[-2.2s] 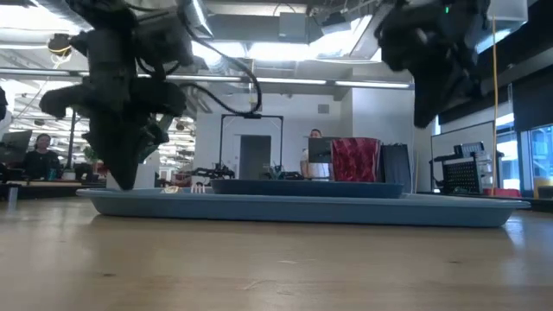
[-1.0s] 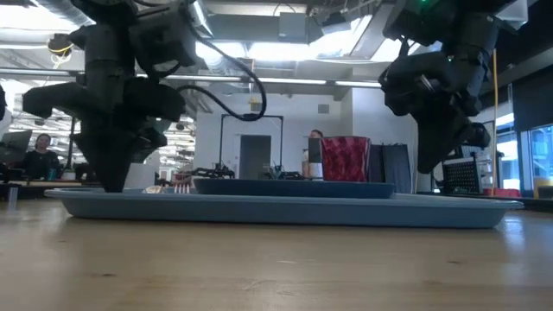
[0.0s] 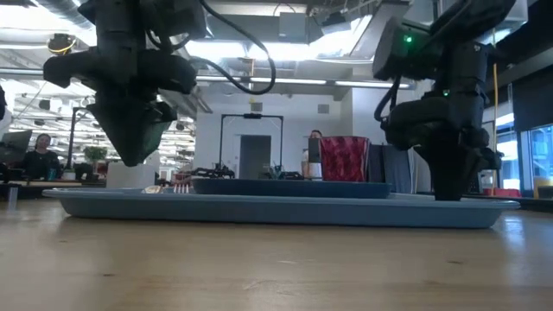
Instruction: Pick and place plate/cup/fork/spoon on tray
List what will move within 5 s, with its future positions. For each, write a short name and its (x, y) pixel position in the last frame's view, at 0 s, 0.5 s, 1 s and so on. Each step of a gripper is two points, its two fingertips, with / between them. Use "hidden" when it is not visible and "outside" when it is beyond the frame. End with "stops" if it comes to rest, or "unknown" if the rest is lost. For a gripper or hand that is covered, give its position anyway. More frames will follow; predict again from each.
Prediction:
robot's left gripper: (131, 164)/(131, 164) (131, 164)/(131, 164) (144, 110)/(144, 110) (149, 45)/(149, 45) (119, 21)/(119, 21) (92, 10)/(92, 10) (86, 10)/(86, 10) (86, 10)/(86, 10) (85, 11)/(85, 11) (101, 27)/(101, 27) (114, 13)/(114, 13)
robot's right gripper: (439, 206)/(440, 206) (446, 207)/(446, 207) (381, 95)/(382, 95) (383, 36)/(383, 36) (406, 23)/(406, 24) (429, 23)/(429, 24) (444, 28)/(444, 28) (439, 51)/(439, 52) (442, 61)/(441, 61) stops

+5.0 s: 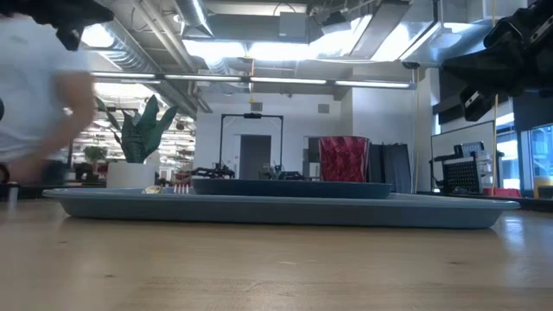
robot's left gripper: (114, 13)/(114, 13) (138, 47)/(138, 47) (150, 77)/(150, 77) (149, 79)/(149, 79) (147, 79)/(147, 79) (142, 80)/(142, 80) stops

